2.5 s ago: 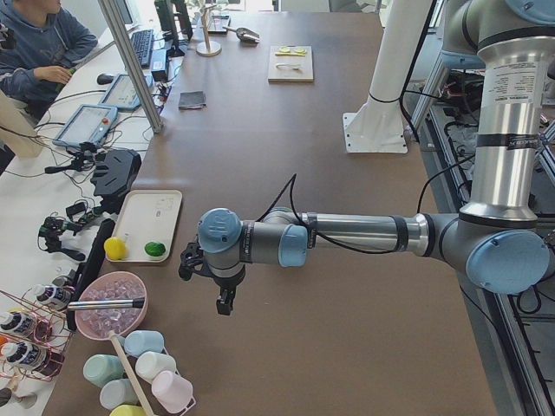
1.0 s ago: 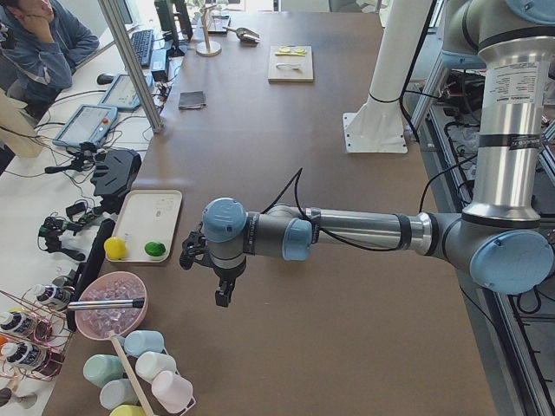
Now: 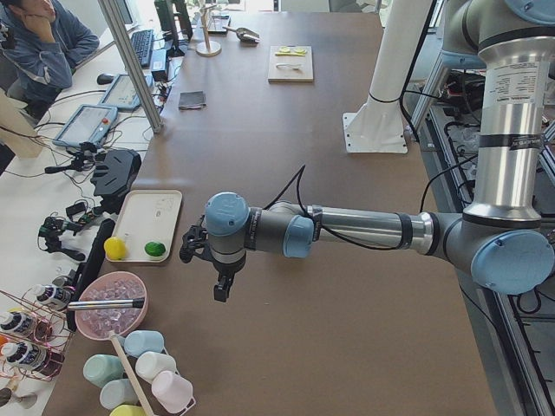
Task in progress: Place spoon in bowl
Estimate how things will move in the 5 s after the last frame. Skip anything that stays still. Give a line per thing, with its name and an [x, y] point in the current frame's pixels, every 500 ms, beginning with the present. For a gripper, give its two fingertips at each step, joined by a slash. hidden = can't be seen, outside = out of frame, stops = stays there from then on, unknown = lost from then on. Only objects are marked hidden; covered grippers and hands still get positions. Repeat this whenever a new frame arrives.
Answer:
light green bowl: hidden hidden [281, 227] [281, 227] [281, 227] [281, 227] hidden hidden hidden hidden [285, 118]
robot's left gripper: [225, 295]/[236, 265] [223, 289]/[234, 259] [226, 253]/[235, 226] [241, 245]/[249, 222] [258, 244]/[267, 224] [266, 246]/[274, 228] [269, 245]/[274, 234] [272, 236]/[272, 235] [269, 189]/[269, 188] [280, 142]/[280, 141] [284, 131]/[284, 130]
robot's right gripper: [276, 10]/[276, 3] [277, 10]/[276, 4] [277, 13]/[276, 8] [276, 16]/[274, 12] [275, 17]/[273, 13] [275, 18]/[273, 13] [275, 18]/[273, 14] [273, 20]/[272, 16] [270, 32]/[269, 28] [273, 50]/[274, 45] [278, 59]/[280, 53]

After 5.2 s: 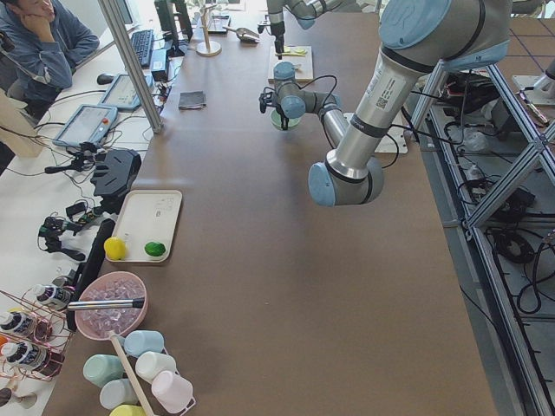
white spoon: hidden hidden hidden hidden [287, 71] [282, 81] [277, 92] [276, 105] [280, 120] stops
robot's left gripper: [285, 131]/[285, 130] [286, 131]/[286, 131] [286, 132]/[286, 132] [286, 133]/[286, 132] [285, 138]/[286, 126] [287, 142]/[289, 127] [287, 173]/[292, 156] [281, 197]/[288, 181] [281, 200]/[288, 183] [277, 204]/[285, 186] [266, 226]/[277, 206]
robot's right gripper: [280, 61]/[282, 55] [283, 65]/[285, 58] [285, 68]/[286, 62] [286, 69]/[287, 64] [286, 68]/[287, 67] [278, 72]/[278, 70] [267, 88]/[268, 87] [271, 104]/[272, 103] [271, 108]/[275, 104] [268, 84]/[275, 78] [268, 51]/[271, 44]

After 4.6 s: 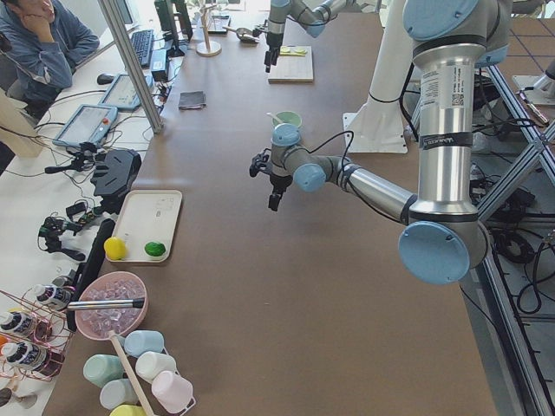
robot's left gripper: [274, 209]/[283, 192] [264, 232]/[274, 210] [262, 243]/[271, 217] [259, 279]/[270, 253] [260, 286]/[270, 261] [261, 292]/[271, 265] [257, 287]/[268, 261] [257, 286]/[268, 261] [251, 286]/[263, 260] [253, 291]/[264, 265] [255, 291]/[264, 263]
robot's right gripper: [267, 75]/[274, 68] [270, 41]/[272, 34] [273, 22]/[272, 15] [274, 18]/[272, 12] [277, 19]/[276, 13] [279, 20]/[277, 14] [278, 19]/[277, 14] [279, 20]/[278, 14] [280, 21]/[279, 15] [277, 21]/[276, 15] [276, 20]/[274, 15]

